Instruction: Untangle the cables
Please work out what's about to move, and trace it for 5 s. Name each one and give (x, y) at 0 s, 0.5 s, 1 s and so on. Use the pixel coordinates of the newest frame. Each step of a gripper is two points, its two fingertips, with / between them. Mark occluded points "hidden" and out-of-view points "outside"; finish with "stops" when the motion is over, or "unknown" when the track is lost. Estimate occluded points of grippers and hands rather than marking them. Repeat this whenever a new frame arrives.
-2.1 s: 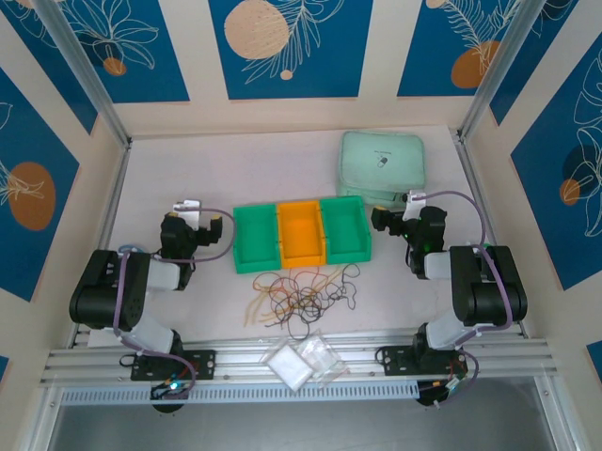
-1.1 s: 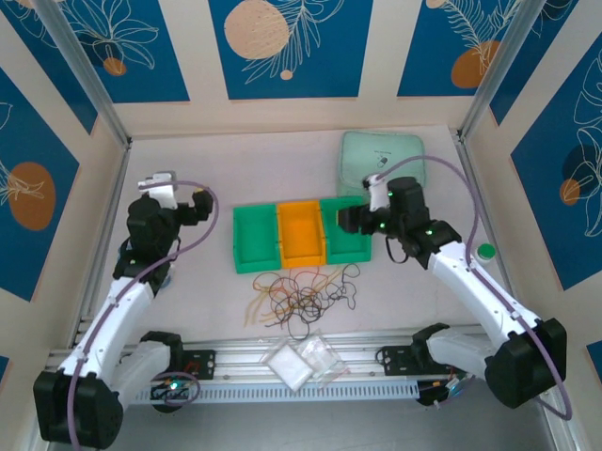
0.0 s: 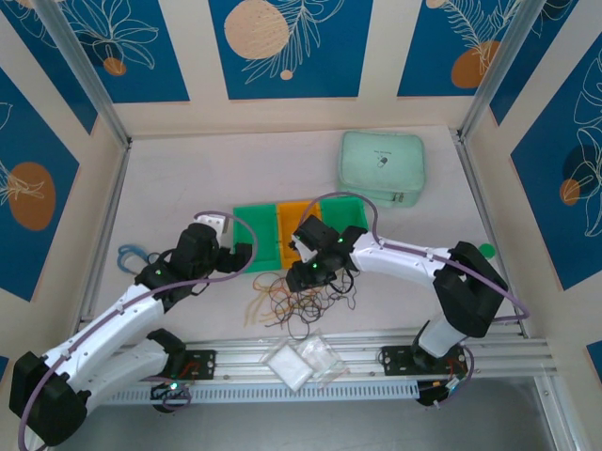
black cable: (303, 304) (303, 304) (299, 290) (299, 274) (307, 254) (311, 244) (321, 233) (358, 208) (404, 195) (434, 192) (450, 192)
black cable: (325, 292) (325, 292) (322, 291) (322, 290) (325, 288) (325, 288) (327, 287) (329, 286) (331, 284) (334, 283) (340, 281)
robot's left gripper: (212, 241)/(246, 246) (214, 243)/(247, 248) (219, 233)/(251, 238) (226, 231)/(256, 239) (251, 245)/(275, 257) (294, 266)/(315, 287) (312, 265)/(326, 280) (310, 271)/(324, 285) (309, 272)/(323, 286) stops
robot's right gripper: (293, 287)/(304, 284) (295, 285)/(298, 284) (295, 260)/(295, 260) (308, 237)/(309, 237) (319, 208)/(319, 208) (324, 197)/(324, 197) (331, 191)/(331, 191) (387, 162)/(387, 162) (453, 150)/(453, 150) (502, 137)/(502, 137) (521, 117)/(522, 117)

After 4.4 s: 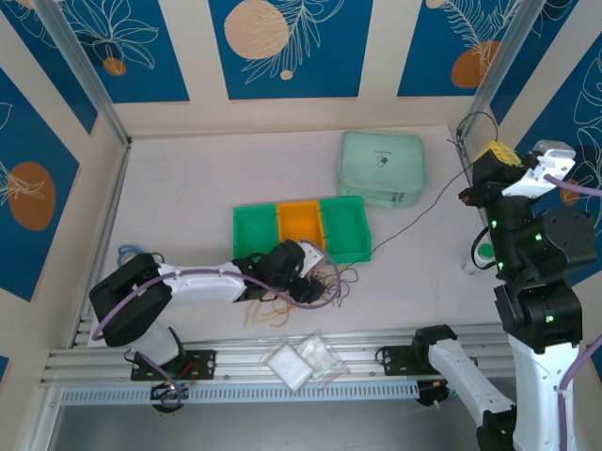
black cable: (431, 193) (446, 192) (435, 191) (420, 184) (436, 181) (448, 179) (445, 177) (416, 177) (382, 179) (357, 180) (345, 180)
robot's left gripper: (308, 274)/(322, 288) (307, 275)/(321, 288) (326, 259)/(337, 271) (358, 264)/(365, 274) (353, 283)/(353, 283) (348, 285)/(349, 286) (345, 274)/(355, 285) (317, 224)/(333, 237) (234, 217)/(258, 224) (215, 223)/(243, 230) (216, 227)/(244, 233)
robot's right gripper: (493, 142)/(493, 142) (520, 118)/(521, 118) (484, 130)/(485, 130) (450, 135)/(450, 135) (480, 128)/(481, 128) (542, 109)/(543, 109) (528, 108)/(528, 109) (445, 129)/(446, 129) (391, 128)/(391, 128) (371, 130)/(371, 130) (363, 142)/(363, 142)

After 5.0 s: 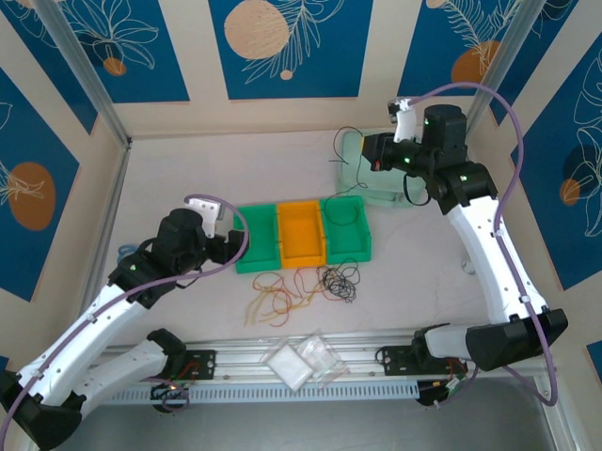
black cable: (345, 180) (347, 203) (350, 227) (348, 232) (345, 233) (345, 235) stops
robot's left gripper: (216, 227)/(244, 233) (216, 228)/(244, 234) (220, 230)/(246, 236) (224, 234)/(247, 239) (225, 234)/(248, 239) (228, 238)/(250, 244) (238, 246)/(255, 250) (236, 252)/(253, 255) (234, 256)/(251, 259) stops
robot's right gripper: (363, 142)/(363, 142) (352, 179)/(352, 179) (359, 213)/(360, 213) (345, 213)/(345, 213) (324, 209)/(325, 209) (344, 221)/(345, 221) (344, 224)/(355, 222) (310, 270)/(320, 266) (299, 280)/(307, 276) (301, 278)/(301, 278) (294, 265)/(294, 265)

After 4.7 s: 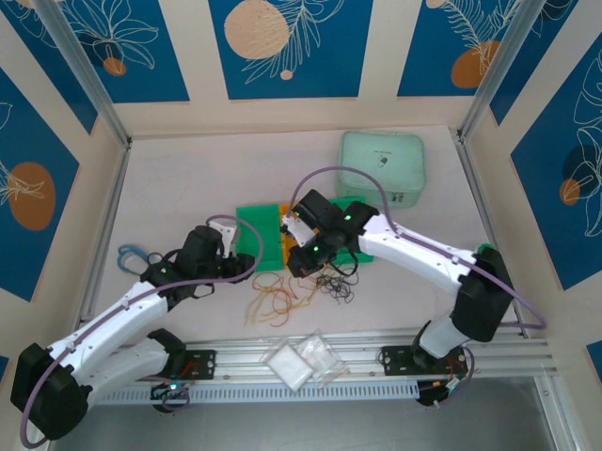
black cable: (334, 281) (329, 282) (323, 283) (317, 285) (312, 287) stops
black cable: (340, 287) (338, 287) (334, 288) (331, 290) (328, 292) stops
red cable: (309, 281) (313, 269) (319, 250) (327, 220) (336, 190) (327, 172) (312, 182) (306, 203) (304, 225) (304, 235) (304, 237)
robot's left gripper: (233, 257)/(251, 260) (233, 257)/(251, 260) (234, 257)/(251, 261) (250, 249)/(265, 254) (251, 247)/(266, 252) (247, 249)/(263, 255) (244, 249)/(261, 255) (239, 250)/(258, 256) stops
robot's right gripper: (294, 273)/(294, 272) (297, 252)/(298, 252) (307, 215)/(307, 215) (316, 200)/(316, 200) (336, 160)/(336, 160) (334, 129)/(334, 129) (320, 129)/(320, 129) (301, 175)/(301, 175) (301, 209)/(301, 209) (286, 217)/(286, 217) (291, 210)/(291, 210)

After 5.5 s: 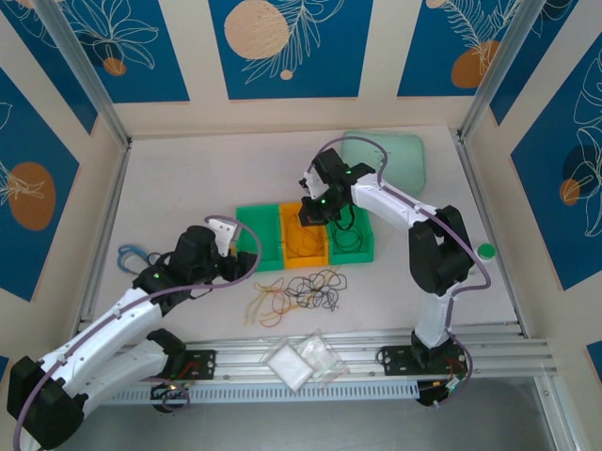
red cable: (274, 303) (274, 303) (274, 303) (274, 303) (274, 303) (275, 303) (277, 296) (277, 280) (282, 264) (295, 247) (301, 240)
robot's left gripper: (236, 250)/(254, 256) (235, 252)/(253, 258) (239, 263)/(249, 267) (259, 285)/(269, 290) (273, 283)/(282, 289) (275, 288)/(282, 293) (279, 289)/(279, 289) (281, 270)/(281, 270) (281, 253)/(281, 254) (300, 236)/(300, 236) (302, 224)/(302, 224)
robot's right gripper: (303, 225)/(304, 225) (295, 226)/(299, 226) (301, 221)/(308, 220) (324, 244)/(331, 244) (326, 246)/(333, 246) (329, 246)/(336, 245) (324, 251)/(330, 251) (304, 273)/(310, 272) (318, 254)/(324, 255) (350, 234)/(356, 236) (347, 239)/(354, 241)

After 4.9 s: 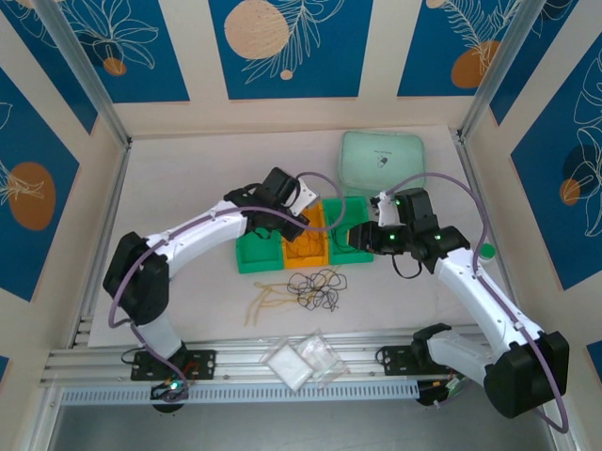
black cable: (309, 288) (309, 288) (309, 288) (309, 288) (309, 288) (310, 287) (312, 283) (311, 269) (314, 252) (334, 221) (344, 203)
robot's left gripper: (302, 226)/(302, 226) (299, 221)/(306, 227) (299, 204)/(310, 210) (262, 245)/(273, 250) (250, 260)/(261, 265) (250, 262)/(261, 267) (254, 260)/(264, 265) (263, 255)/(273, 260) (261, 254)/(271, 260) (256, 256)/(266, 261) (254, 256)/(265, 262)
robot's right gripper: (348, 238)/(355, 240) (345, 241)/(351, 242) (335, 255)/(342, 255) (311, 286)/(319, 284) (305, 278)/(313, 276) (306, 280)/(310, 279) (305, 261)/(305, 261) (310, 258)/(310, 258) (331, 223)/(331, 223) (346, 192)/(346, 192) (358, 172)/(359, 172)

